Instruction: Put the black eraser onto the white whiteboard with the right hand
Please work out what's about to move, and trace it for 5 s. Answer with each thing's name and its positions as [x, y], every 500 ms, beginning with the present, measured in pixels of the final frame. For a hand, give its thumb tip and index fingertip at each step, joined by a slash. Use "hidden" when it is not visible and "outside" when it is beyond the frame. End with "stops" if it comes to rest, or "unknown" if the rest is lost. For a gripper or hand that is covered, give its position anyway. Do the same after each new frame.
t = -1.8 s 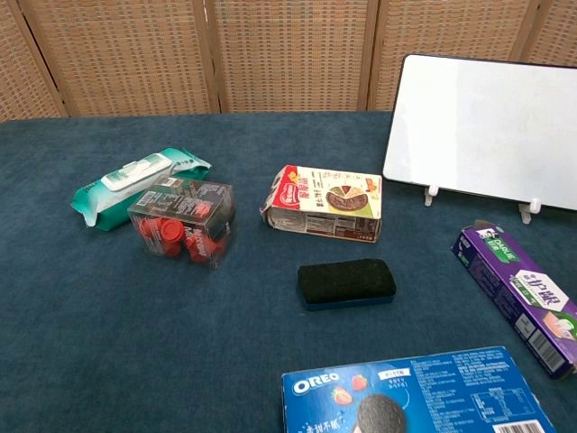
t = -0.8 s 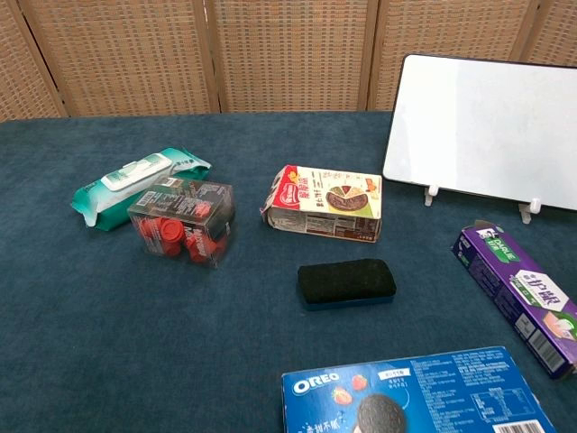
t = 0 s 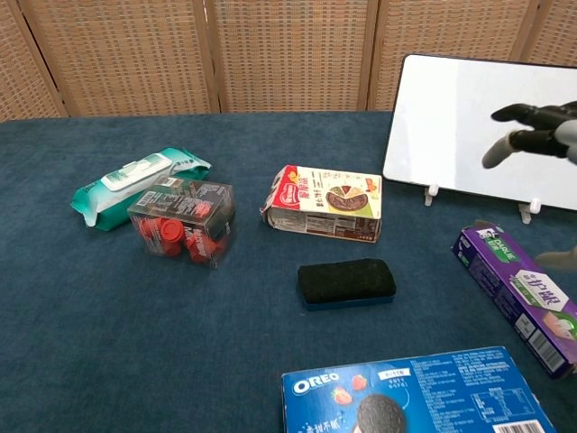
black eraser with blue base: [346, 284] [346, 284] [346, 284] [346, 284] [346, 284] [346, 284] [346, 284] [346, 284] [348, 285] [352, 282] [362, 251]
right robot hand: [536, 260]/[486, 164] [429, 309]/[392, 226] [394, 315]/[365, 242] [371, 313]/[345, 248] [366, 310]/[343, 250] [363, 308]/[342, 249] [354, 311]/[334, 255] [345, 310]/[326, 262] [344, 307]/[327, 265] [346, 302]/[331, 262] [356, 272]/[343, 232]

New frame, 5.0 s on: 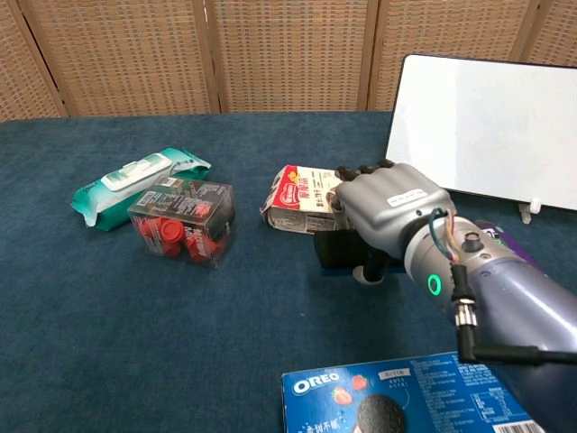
black eraser with blue base: [362, 251] [387, 180] [402, 136] [435, 82] [503, 61] [500, 86] [512, 91] [519, 96] [521, 101] [522, 105] [522, 108]
right robot hand: [356, 272]/[343, 232] [380, 201]/[368, 159] [394, 153]/[385, 114] [425, 96]/[422, 60] [490, 74]/[494, 38] [489, 97]/[492, 62] [499, 102]/[504, 68] [505, 108]/[512, 75] [507, 113]/[515, 81] [507, 117]/[516, 85] [506, 120]/[515, 87]

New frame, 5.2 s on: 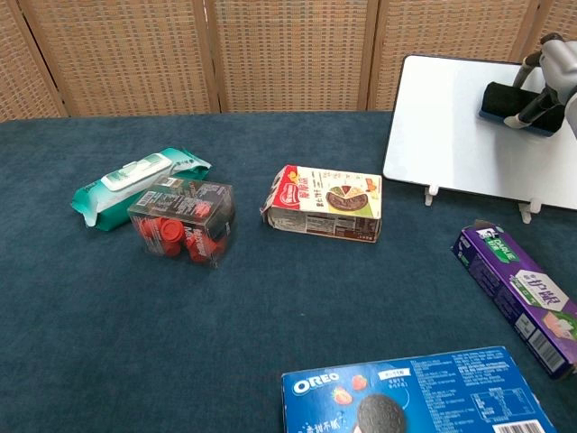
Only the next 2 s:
right robot hand: [506, 121]/[515, 88] [506, 122]/[516, 89] [503, 123]/[515, 79] [495, 125]/[512, 53] [534, 144]/[540, 45]

